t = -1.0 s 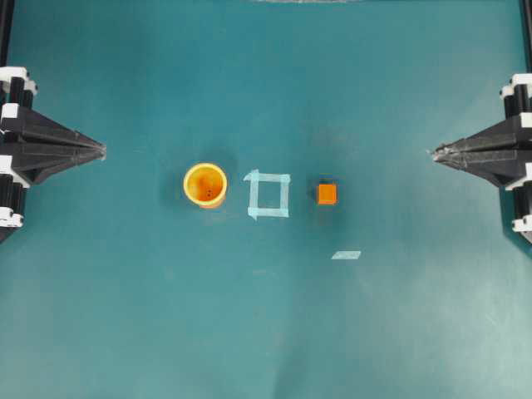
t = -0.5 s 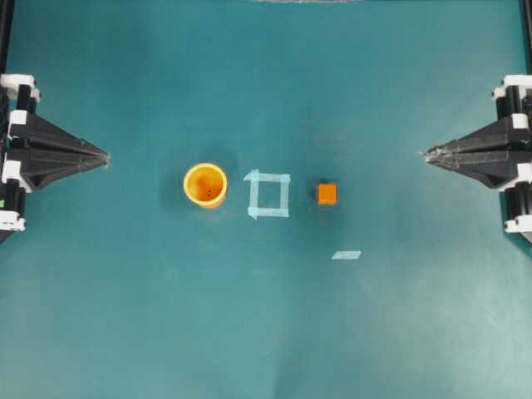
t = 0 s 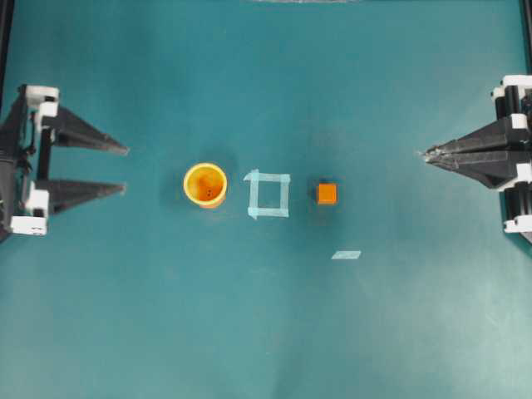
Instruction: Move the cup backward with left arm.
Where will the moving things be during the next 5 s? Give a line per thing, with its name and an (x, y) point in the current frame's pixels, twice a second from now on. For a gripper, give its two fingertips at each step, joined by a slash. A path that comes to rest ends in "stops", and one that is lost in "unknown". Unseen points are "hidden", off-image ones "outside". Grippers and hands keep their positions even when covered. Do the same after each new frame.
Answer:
orange plastic cup: (205, 185) (205, 185) (205, 185) (205, 185) (208, 183) (213, 184) (216, 186) (218, 172) (218, 142) (217, 106) (216, 70)
robot's left gripper: (140, 141)/(136, 195) (170, 146)/(168, 206) (181, 152)/(181, 207) (205, 160)/(205, 211) (221, 155)/(222, 206) (234, 158)/(236, 202) (236, 168)/(236, 209) (237, 151)/(240, 192) (234, 118)/(240, 159) (235, 84)/(246, 123) (226, 43)/(242, 79)

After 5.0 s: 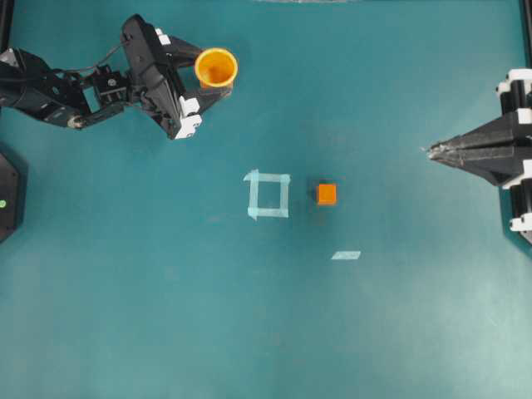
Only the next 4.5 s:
orange plastic cup: (216, 70) (214, 51) (213, 33) (211, 18) stops
robot's left gripper: (226, 42)/(242, 78) (220, 9)/(240, 43) outside/(243, 26) outside/(239, 19) stops

